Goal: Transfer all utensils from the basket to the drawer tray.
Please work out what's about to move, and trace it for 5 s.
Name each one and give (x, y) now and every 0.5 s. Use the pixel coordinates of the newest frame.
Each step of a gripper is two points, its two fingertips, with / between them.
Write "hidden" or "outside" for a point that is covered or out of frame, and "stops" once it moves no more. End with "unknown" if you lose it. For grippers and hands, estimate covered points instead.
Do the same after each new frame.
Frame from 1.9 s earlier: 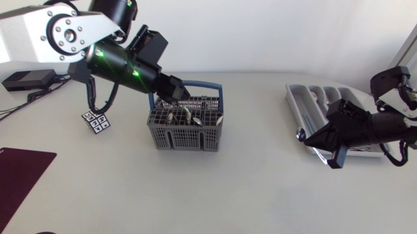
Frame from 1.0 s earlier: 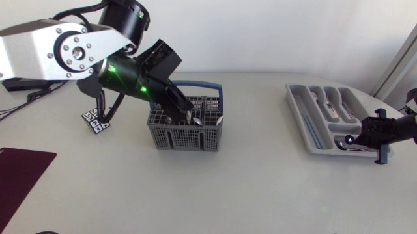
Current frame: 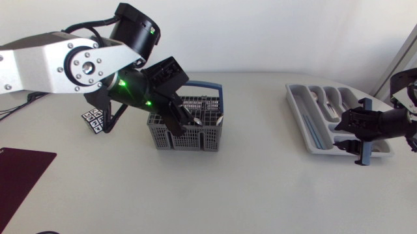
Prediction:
metal spoon: (189, 125) (189, 125) (189, 125) (189, 125) hidden hidden hidden hidden hidden hidden (209, 118)
robot's left gripper: (182, 102)/(193, 120) (171, 107)/(183, 123) (174, 103)/(187, 118) (183, 100)/(195, 108) (186, 111)/(196, 118) (183, 110)/(192, 116) (185, 113)/(188, 115) (187, 113)/(187, 113) (179, 93)/(179, 93) (172, 76)/(172, 76) (198, 107)/(198, 107)
robot's right gripper: (333, 147)/(334, 132) (287, 138)/(292, 120) (265, 142)/(272, 124) (253, 144)/(261, 127) (250, 143)/(258, 126) (250, 145)/(257, 128) (249, 146)/(256, 129) (248, 148)/(256, 131) (247, 151)/(254, 134) (244, 144)/(252, 125) (226, 139)/(236, 119)

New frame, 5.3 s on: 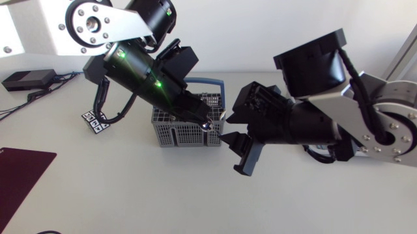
metal spoon: (212, 130) (216, 132) (218, 137) (258, 145) (309, 154) (345, 156) (360, 147) (359, 147) (358, 148) (358, 148) hidden
robot's left gripper: (206, 122)/(206, 122) (209, 123)/(209, 123) (206, 118)/(214, 121) (179, 96)/(193, 99) (170, 94)/(185, 97) (191, 95)/(207, 103) (204, 99)/(218, 111) (215, 103)/(229, 117) (215, 109)/(227, 122) (223, 105)/(234, 116) (219, 110)/(228, 120)
robot's right gripper: (219, 140)/(227, 123) (217, 138)/(219, 134) (218, 142)/(218, 142) (253, 148)/(253, 148) (308, 152)/(308, 151) (340, 157)/(340, 157) (354, 150)/(354, 149) (354, 149)/(355, 144) (345, 143)/(350, 128) (310, 144)/(316, 127) (287, 157)/(293, 140)

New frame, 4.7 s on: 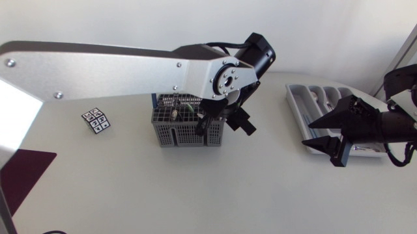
gray cutlery basket with blue handle: (189, 117) (189, 117) (189, 117) (189, 117) (186, 117) (185, 118) (182, 117) (180, 116) stops
white plastic spoon: hidden hidden hidden hidden (217, 117) (214, 115) (210, 113) (206, 108) (201, 103) (208, 107) (221, 119)
small metal spoon: (203, 122) (203, 122) (203, 122) (203, 122) (198, 122) (195, 124) (189, 122) (187, 121) stops
robot's left gripper: (223, 106)/(233, 117) (220, 110)/(227, 119) (220, 111)/(222, 113) (221, 111)/(221, 112) (220, 100)/(221, 101) (215, 99)/(216, 99) (210, 99)/(210, 99) (203, 96)/(204, 96) (196, 91)/(197, 91) (203, 85)/(204, 85) (215, 104)/(216, 105)
robot's right gripper: (300, 145)/(308, 128) (284, 162)/(290, 144) (283, 162)/(290, 144) (281, 165)/(287, 146) (278, 164)/(285, 144) (276, 161)/(283, 141) (267, 166)/(274, 145) (263, 165)/(271, 144) (253, 168)/(261, 148) (245, 151)/(256, 132) (222, 128)/(236, 111)

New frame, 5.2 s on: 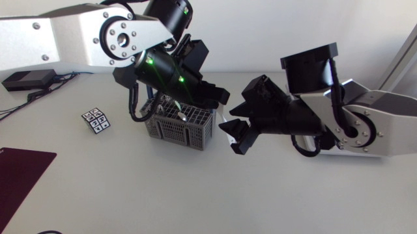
gray cutlery basket with blue handle: (179, 115) (179, 115) (179, 115) (179, 115) (179, 115) (179, 115) (179, 115) (179, 115) (180, 115) (182, 116) (193, 119)
white plastic spoon: (225, 125) (226, 124) (226, 125) (240, 135) (311, 140) (356, 141) (360, 144) stops
small metal spoon: (184, 121) (184, 121) (184, 121) (184, 121) (184, 121) (184, 121) (184, 121) (184, 121) (185, 121) (188, 121) (204, 124)
robot's left gripper: (218, 105)/(218, 106) (218, 105)/(219, 105) (214, 107)/(221, 109) (198, 80)/(216, 83) (154, 64)/(171, 66) (121, 74)/(138, 76) (110, 90)/(125, 91) (119, 99)/(132, 99) (138, 109)/(143, 110) (144, 108)/(149, 109) (158, 115)/(162, 116)
robot's right gripper: (218, 128)/(230, 114) (221, 120)/(223, 117) (220, 120)/(220, 120) (229, 136)/(229, 136) (311, 143)/(311, 143) (351, 142)/(351, 141) (358, 145)/(358, 145) (361, 151)/(366, 138) (300, 140)/(308, 124) (243, 135)/(246, 131) (230, 129)/(230, 128)

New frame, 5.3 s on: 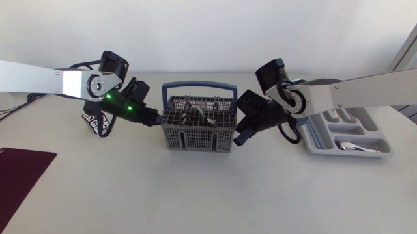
small metal spoon: (213, 125) (213, 129) (213, 132) (213, 134) (213, 134) hidden hidden hidden hidden (216, 131) (216, 131)
robot's left gripper: (162, 121)/(166, 122) (159, 126)/(163, 128) (143, 114)/(149, 117) (135, 113)/(143, 117) (137, 124)/(143, 129) (137, 132)/(143, 139) (139, 133)/(144, 140) (140, 134)/(146, 141) (157, 125)/(164, 138) (195, 125)/(198, 151) (212, 117)/(208, 141)
robot's right gripper: (234, 132)/(234, 132) (235, 139)/(235, 139) (239, 137)/(245, 131) (230, 142)/(239, 129) (212, 137)/(221, 124) (201, 137)/(209, 125) (207, 136)/(214, 126) (210, 128)/(217, 118) (222, 114)/(233, 101) (241, 136)/(253, 124) (240, 145)/(252, 132)

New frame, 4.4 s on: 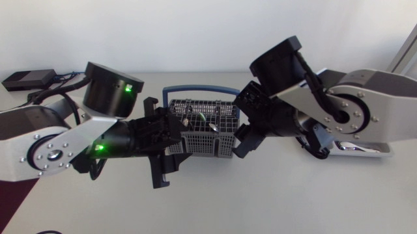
small metal spoon: (216, 131) (216, 131) hidden hidden hidden (208, 127) (204, 127) (207, 127) (218, 127) (232, 129) (243, 131)
robot's left gripper: (189, 129)/(193, 154) (210, 118)/(207, 142) (217, 115)/(212, 133) (219, 116)/(216, 124) (217, 119)/(217, 120) (210, 106)/(210, 107) (200, 110)/(200, 110) (204, 109)/(204, 109) (227, 108)/(227, 108) (225, 101)/(225, 102) (231, 113)/(231, 113)
robot's right gripper: (239, 133)/(251, 120) (242, 146)/(253, 134) (237, 144)/(249, 132) (238, 144)/(250, 132) (239, 147)/(250, 134) (238, 147)/(250, 135) (235, 151)/(246, 138) (230, 157)/(241, 143) (229, 160)/(239, 147) (238, 154)/(250, 140) (246, 152)/(258, 136)

